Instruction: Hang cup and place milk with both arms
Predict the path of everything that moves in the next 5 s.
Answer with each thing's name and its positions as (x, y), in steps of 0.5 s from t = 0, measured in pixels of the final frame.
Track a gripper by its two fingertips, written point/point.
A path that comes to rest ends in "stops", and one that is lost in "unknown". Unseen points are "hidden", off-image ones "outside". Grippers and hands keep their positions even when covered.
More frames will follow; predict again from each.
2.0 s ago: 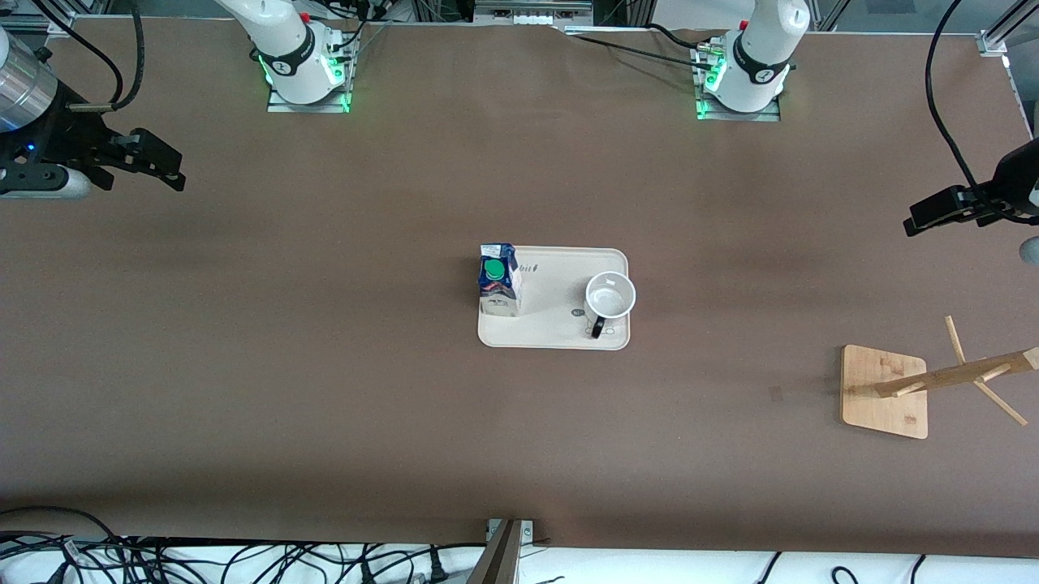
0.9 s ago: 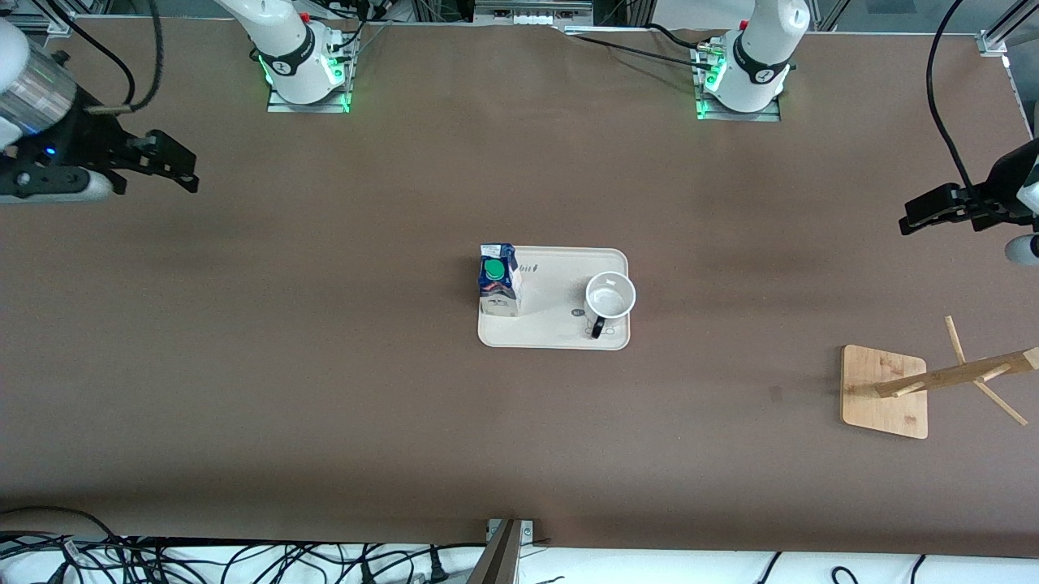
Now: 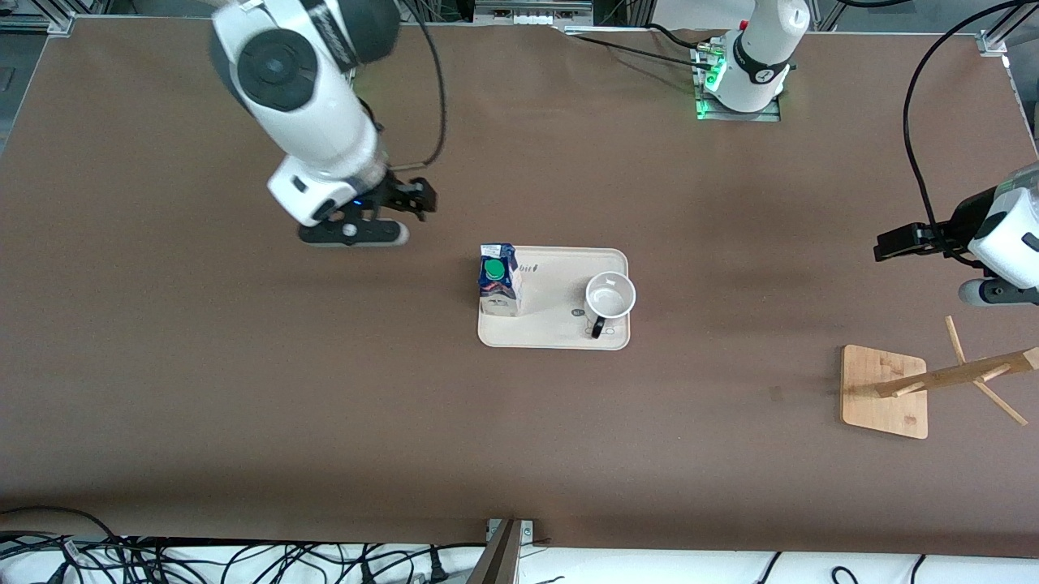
blue and white milk carton: (498, 279) (498, 279) (498, 279) (463, 290) (427, 302) (389, 303) (350, 302) (311, 302) (302, 302) stops
robot's left gripper: (879, 254)/(941, 252) (872, 260)/(934, 257) (861, 263)/(922, 261) (787, 284)/(844, 287) (699, 296)/(749, 304) (624, 295)/(671, 304) (570, 281)/(616, 288) (556, 283)/(600, 291) (557, 273)/(598, 280) (564, 272)/(580, 275) (572, 275)/(576, 276)
robot's right gripper: (365, 217)/(422, 217) (468, 241)/(516, 249) (468, 250)/(514, 259) (483, 259)/(503, 263) (423, 274)/(444, 276) (288, 290)/(310, 288) (274, 296)/(294, 293) (258, 298)/(299, 294) (216, 303)/(270, 296) (136, 241)/(197, 233) (128, 234)/(190, 228)

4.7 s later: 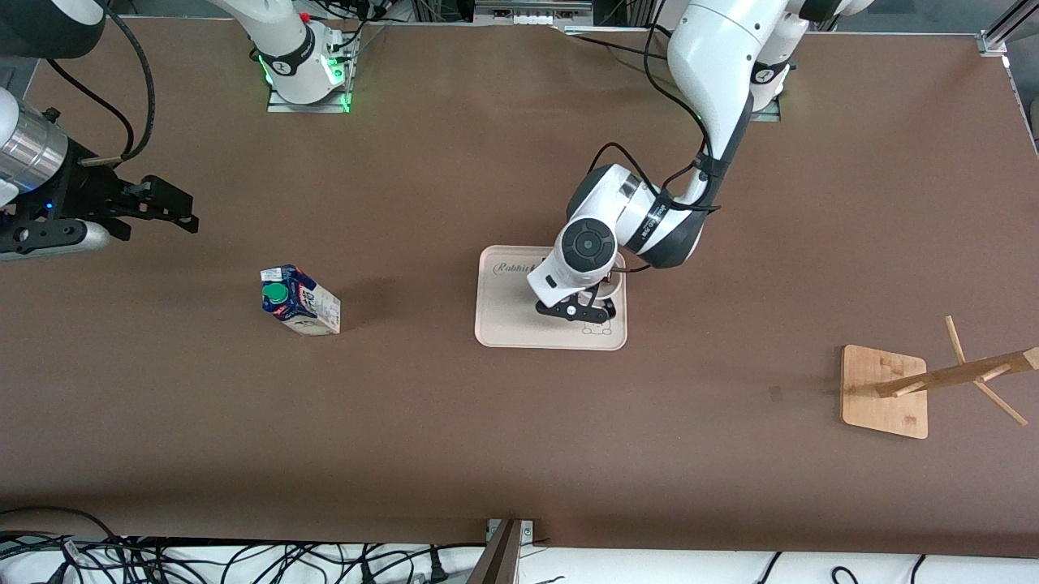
white smiley mug with black handle: (597, 289) (640, 296) (682, 302) (828, 348) (918, 366) (939, 375) (941, 360) (948, 342) (966, 369) (971, 394) (949, 372)
robot's left gripper: (571, 274)/(575, 275) (574, 276)/(577, 276) (632, 271)/(637, 272) (819, 326)/(824, 327) (901, 342)/(906, 342) (912, 355)/(917, 356) (916, 343)/(920, 344) (927, 324)/(931, 324) (936, 323)/(941, 323) (942, 303)/(978, 309) (933, 251)/(996, 261)
robot's right gripper: (131, 234)/(193, 227) (123, 235)/(185, 229) (111, 241)/(174, 237) (105, 241)/(168, 238) stops

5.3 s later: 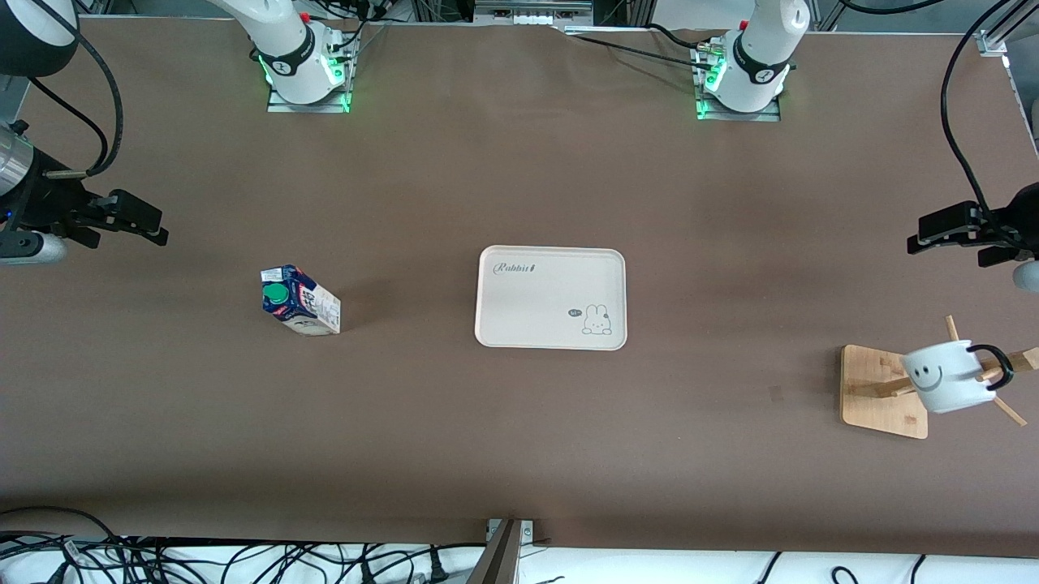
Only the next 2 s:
robot's left gripper: (912, 245)/(977, 258) (880, 232)/(946, 248) (895, 222)/(964, 236) (887, 197)/(953, 202) (890, 197)/(956, 205)

